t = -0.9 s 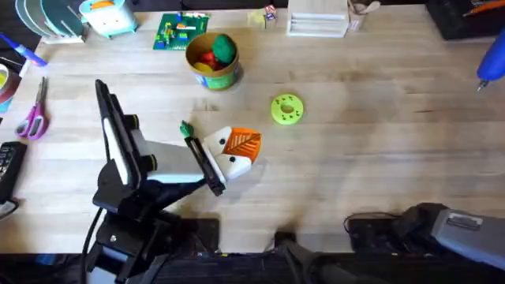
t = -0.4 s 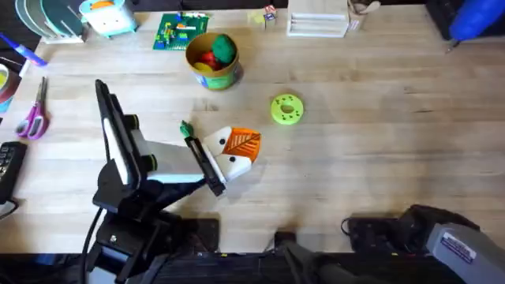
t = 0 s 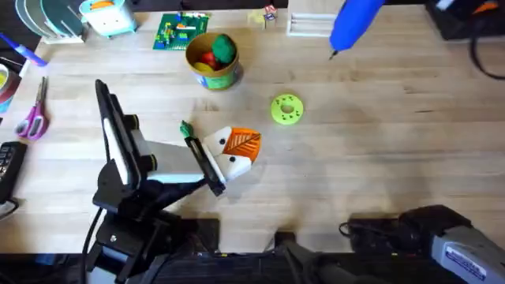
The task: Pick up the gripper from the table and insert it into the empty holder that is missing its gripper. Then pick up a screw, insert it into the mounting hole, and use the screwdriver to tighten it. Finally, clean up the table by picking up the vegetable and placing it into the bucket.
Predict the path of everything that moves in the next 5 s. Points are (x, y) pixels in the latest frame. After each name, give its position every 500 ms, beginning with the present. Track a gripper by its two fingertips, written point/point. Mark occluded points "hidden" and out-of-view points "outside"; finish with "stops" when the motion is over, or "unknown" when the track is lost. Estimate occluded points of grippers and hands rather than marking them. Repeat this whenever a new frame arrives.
blue electric screwdriver: (365, 8) (240, 28) (213, 47) (208, 53) (205, 57) (205, 58) (267, 35) (342, 20) (357, 72) (348, 89) (347, 87)
left gripper: (259, 133)/(261, 135) (259, 133)/(261, 135) (259, 133)/(261, 135) (259, 133)/(261, 135) (259, 133)/(261, 135) (259, 133)/(261, 135) (259, 133)/(261, 135) (259, 133)/(261, 135) (259, 133)/(261, 135) (257, 131)/(263, 137) (250, 121)/(270, 148)
right gripper: outside (219, 9)/(226, 0) (188, 39)/(199, 17) (183, 46)/(192, 25) (180, 51)/(190, 31) (179, 51)/(189, 32) (247, 27)/(261, 16) (325, 11)/(340, 7) (334, 71)/(342, 59) (324, 93)/(330, 72) (320, 68)/(330, 39)

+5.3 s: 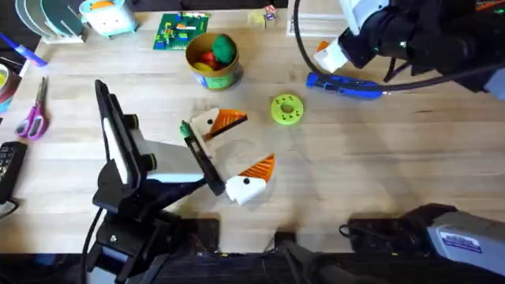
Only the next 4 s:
slender green toy vegetable: (192, 140) (192, 140) (192, 140) (192, 140) (192, 140) (192, 141) (193, 134) (198, 98) (203, 62)
left gripper: (246, 116)/(274, 154) (210, 111)/(246, 126) (150, 111)/(205, 108) (157, 130)/(207, 116) (171, 140)/(207, 124) (178, 142)/(202, 131) (184, 135)/(199, 128) (187, 96)/(204, 88) (189, 57)/(209, 48)

